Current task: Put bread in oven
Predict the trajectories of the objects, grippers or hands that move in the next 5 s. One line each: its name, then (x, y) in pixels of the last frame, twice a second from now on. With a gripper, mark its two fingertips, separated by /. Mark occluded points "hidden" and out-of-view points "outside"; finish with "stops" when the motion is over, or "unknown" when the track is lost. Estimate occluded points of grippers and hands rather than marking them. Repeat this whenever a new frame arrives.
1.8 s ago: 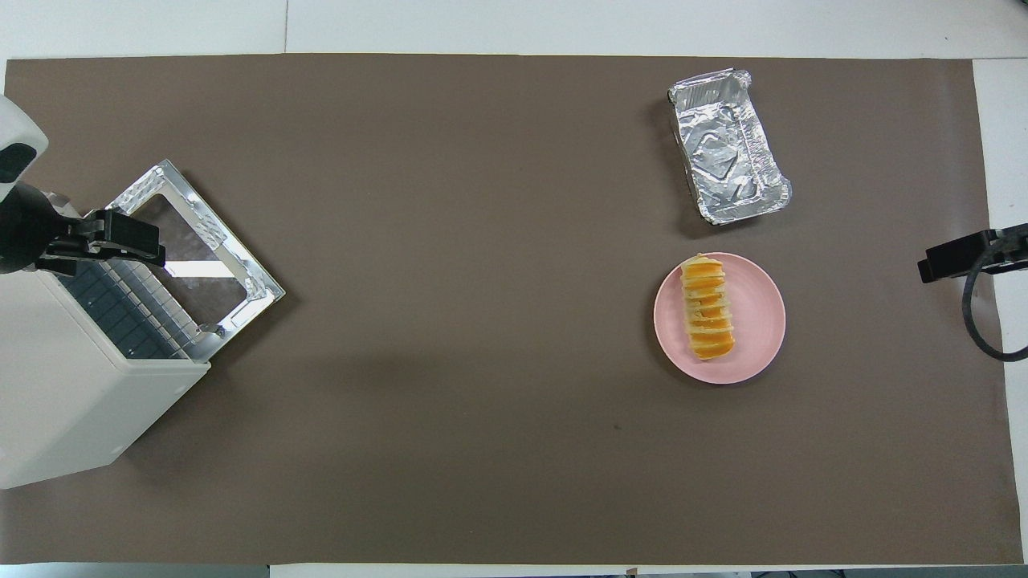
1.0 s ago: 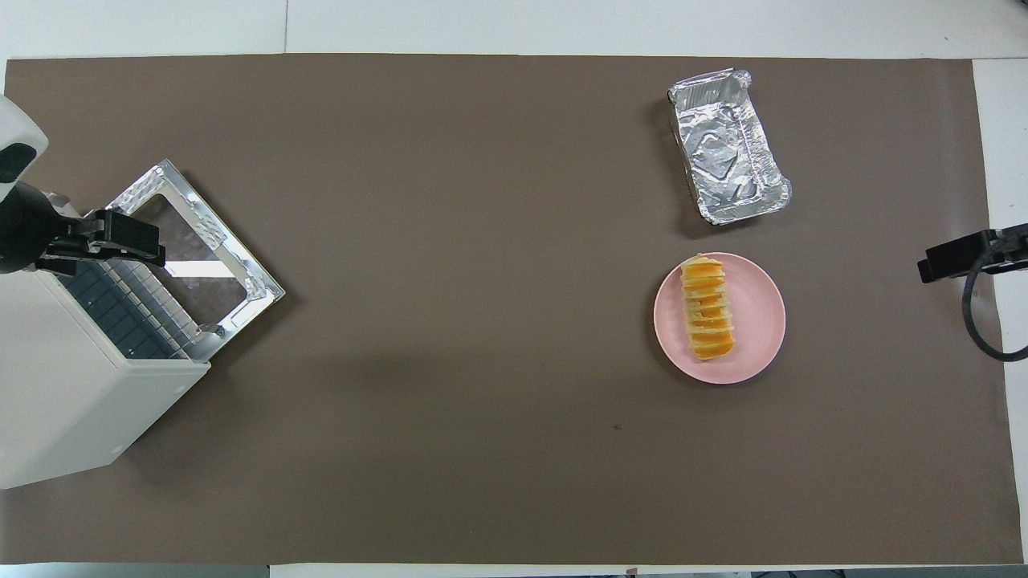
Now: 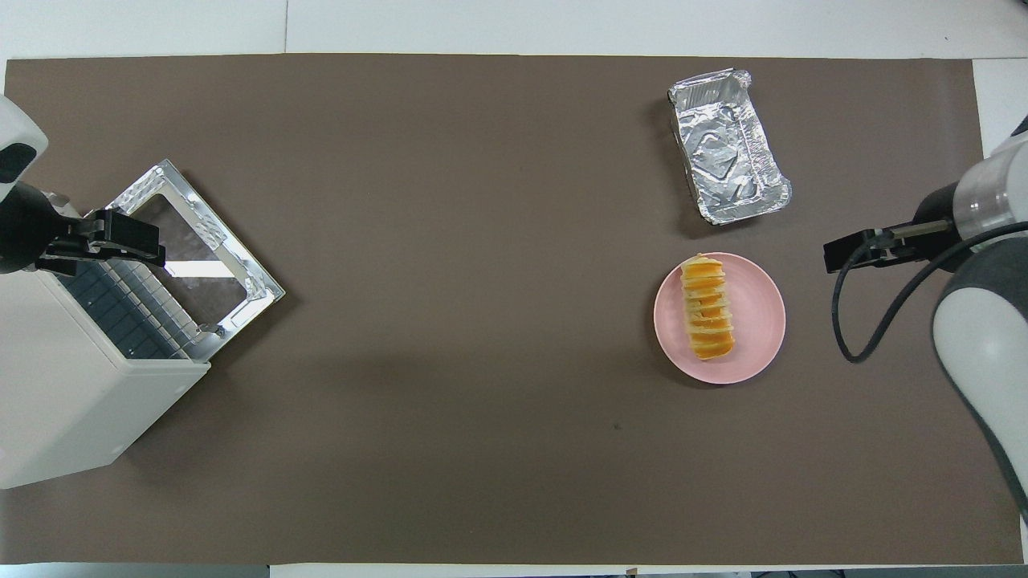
sliced golden bread loaf: (707, 308) (707, 308) (707, 308) hidden (707, 308) (707, 308) (733, 282) (741, 221) (742, 176) (745, 157) (743, 148)
robot's right gripper: (874, 251)/(796, 262) (773, 232)/(710, 245) (733, 244)/(676, 258) (724, 250)/(675, 270) (709, 262)/(689, 271) (705, 266)/(698, 269) (734, 239)/(726, 242) (755, 173)/(746, 176) (744, 122)/(736, 125) (758, 104)/(750, 108) (741, 100)/(734, 104)

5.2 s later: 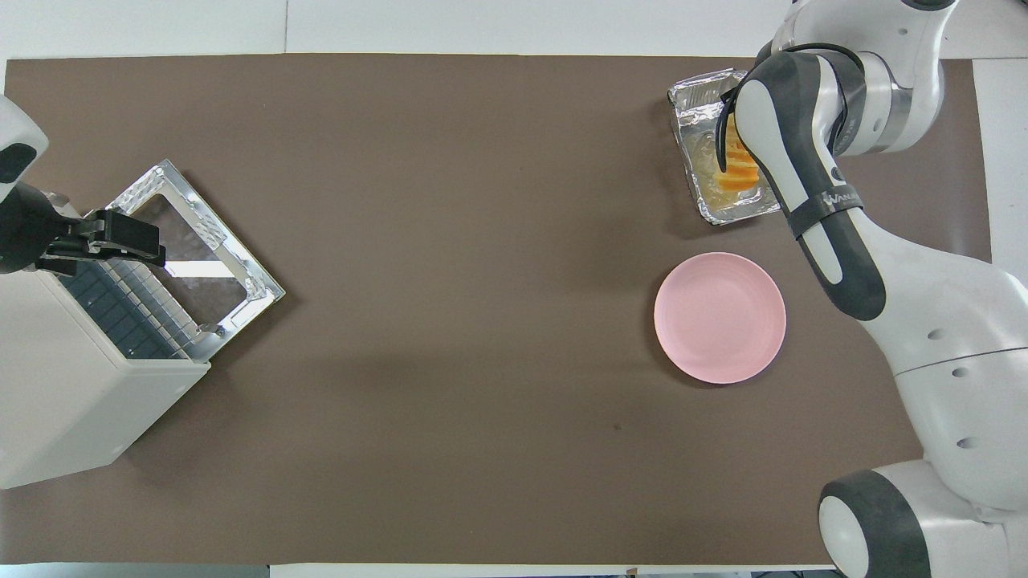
sliced golden bread loaf: (737, 144) (720, 141) (715, 143) (715, 143) (716, 144) (722, 144) (720, 159) (673, 168) (546, 199) (472, 243) (458, 267)
aluminium foil tray: (728, 146) (731, 148) (728, 149) (728, 149) (728, 149) (736, 148) (734, 162) (684, 171) (549, 206) (472, 249) (456, 275)
robot's right gripper: (729, 95)/(722, 100) (732, 89)/(703, 108) (767, 81)/(718, 113) (776, 87)/(729, 119) (780, 104)/(745, 126) (762, 128)/(759, 130) (756, 141)/(755, 142) (713, 154)/(712, 155) (582, 195)/(580, 195) (508, 243)/(507, 243) (497, 261)/(494, 261)

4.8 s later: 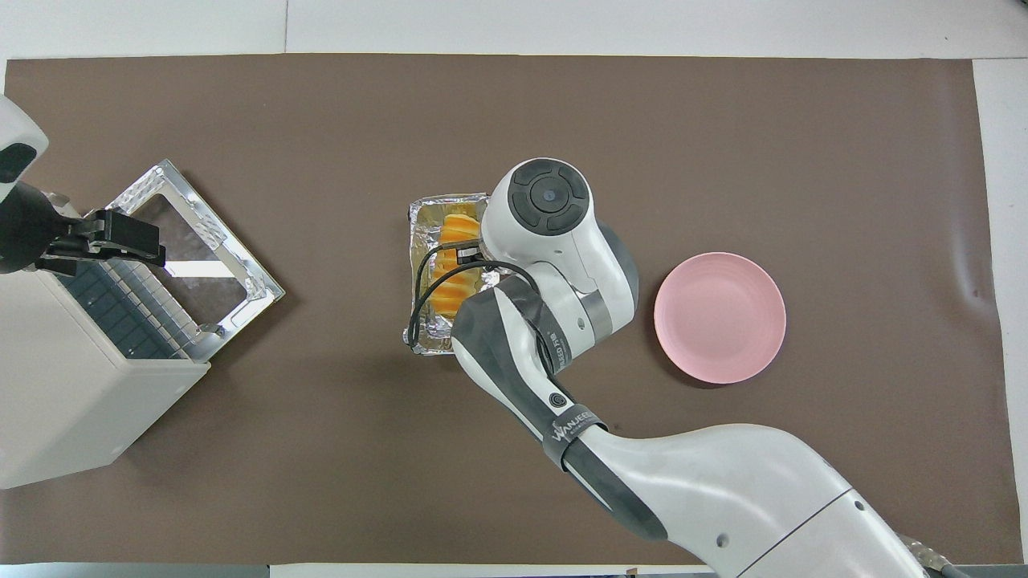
sliced golden bread loaf: (455, 265) (463, 271) (463, 271) (463, 271) (463, 271) (463, 271) (463, 271) (459, 270) (412, 243) (330, 240) (230, 248)
aluminium foil tray: (453, 273) (461, 279) (461, 279) (461, 279) (461, 279) (461, 279) (461, 279) (462, 278) (414, 253) (333, 247) (236, 252)
robot's left gripper: (154, 255)/(69, 264) (154, 255)/(69, 264) (189, 257)/(104, 261) (349, 264)/(269, 263) (500, 262)/(434, 267) (528, 283)/(471, 288) (530, 295)/(486, 298) (510, 302)/(504, 303) (454, 273)/(453, 273) (322, 222)/(321, 222) (254, 238)/(253, 238)
robot's right gripper: (496, 260)/(494, 260) (508, 266)/(479, 267) (569, 237)/(508, 234) (701, 200)/(633, 200) (869, 191)/(795, 201) (986, 227)/(901, 242) (1026, 267)/(936, 280) outside/(939, 284) stops

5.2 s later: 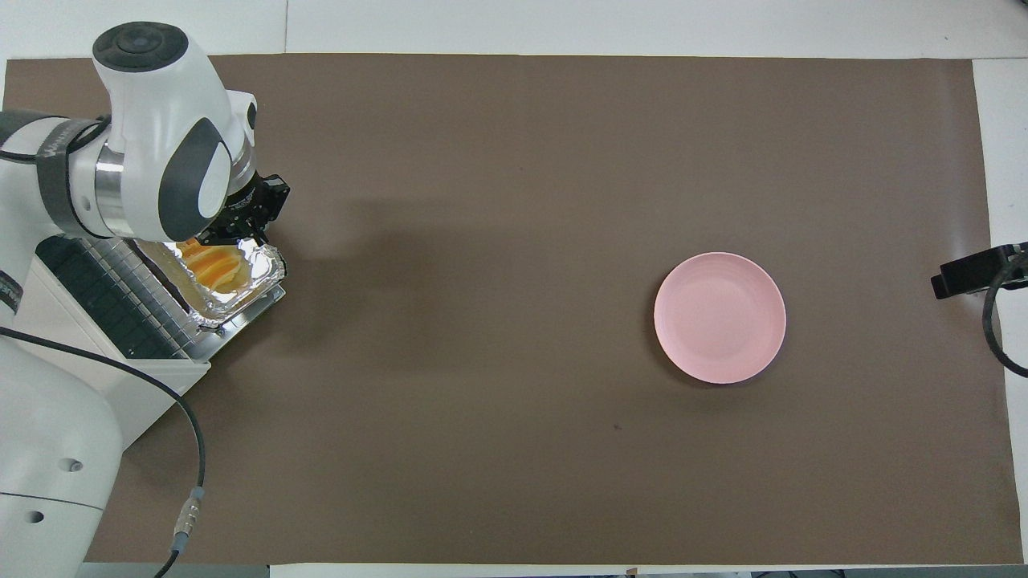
sliced golden bread loaf: (198, 250) (139, 274) (108, 279) (92, 283) stops
aluminium foil tray: (204, 254) (146, 276) (115, 279) (98, 281) stops
robot's left gripper: (239, 244)/(238, 244) (194, 265)/(193, 266) (156, 271)/(155, 272) (139, 276)/(138, 277) (148, 264)/(112, 284) (152, 237)/(85, 272) (134, 221)/(57, 249) (71, 218)/outside (67, 228)/outside (116, 228)/(31, 246) (133, 240)/(48, 252)

